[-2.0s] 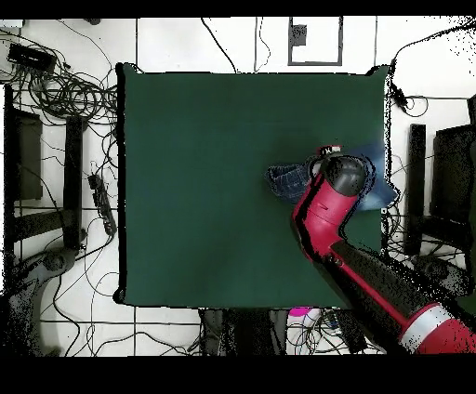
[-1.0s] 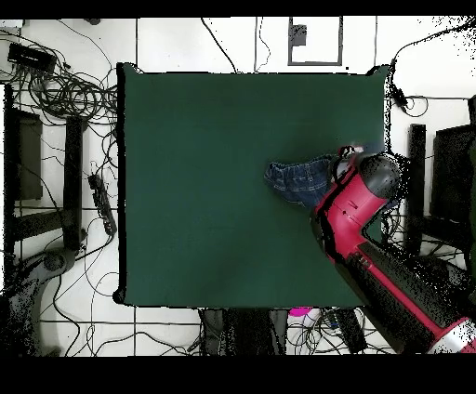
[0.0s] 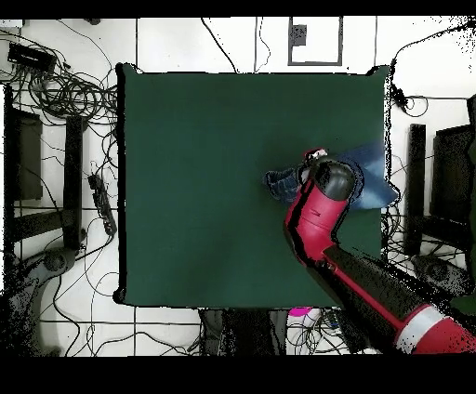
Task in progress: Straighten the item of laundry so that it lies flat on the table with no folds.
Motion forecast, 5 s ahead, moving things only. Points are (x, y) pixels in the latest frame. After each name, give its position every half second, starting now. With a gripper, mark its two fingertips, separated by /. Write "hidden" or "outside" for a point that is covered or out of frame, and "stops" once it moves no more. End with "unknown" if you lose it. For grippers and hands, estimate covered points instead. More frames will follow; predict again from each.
blue jeans: (342, 179) (342, 182) (342, 186) (338, 196) (335, 215) (330, 232) (321, 238) (318, 236) stops
gripper: (317, 161)/(318, 162) (330, 190)/(330, 192) (340, 214)/(340, 215) (331, 242)/(331, 243) (316, 277)/(316, 279) (298, 294)/(298, 295) (272, 287)/(272, 288) (259, 273)/(258, 274) stops

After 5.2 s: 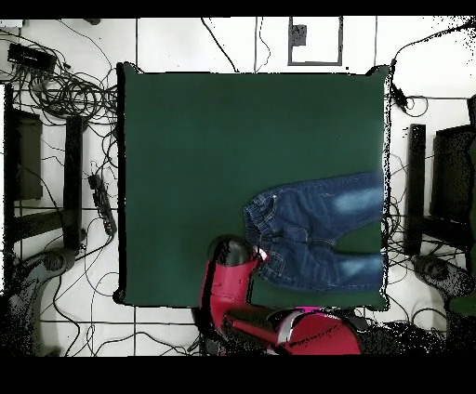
blue jeans: (318, 233) (318, 224) (316, 215) (311, 203) (304, 193) (294, 185) (283, 178) (269, 169) (250, 160) (229, 152) (225, 152)
gripper: (259, 268)/(259, 269) (255, 248)/(254, 249) (243, 218)/(242, 219) (234, 192)/(233, 193) (228, 176)/(227, 177) (220, 161)/(219, 162) (204, 149)/(202, 149) (189, 138)/(188, 138) (159, 125)/(158, 126) (134, 122)/(128, 124) (129, 123)/(115, 127)

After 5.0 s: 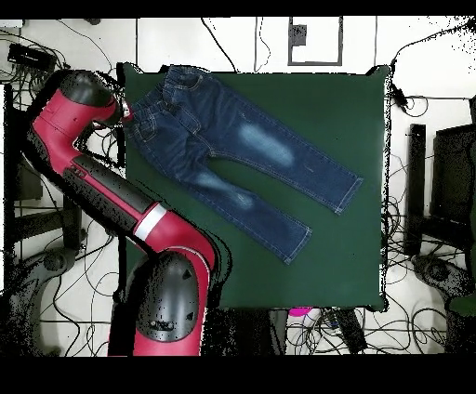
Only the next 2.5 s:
gripper: (128, 123)/(115, 127) (128, 123)/(114, 128) (125, 135)/(110, 141) (156, 130)/(140, 140) (242, 117)/(222, 129) outside

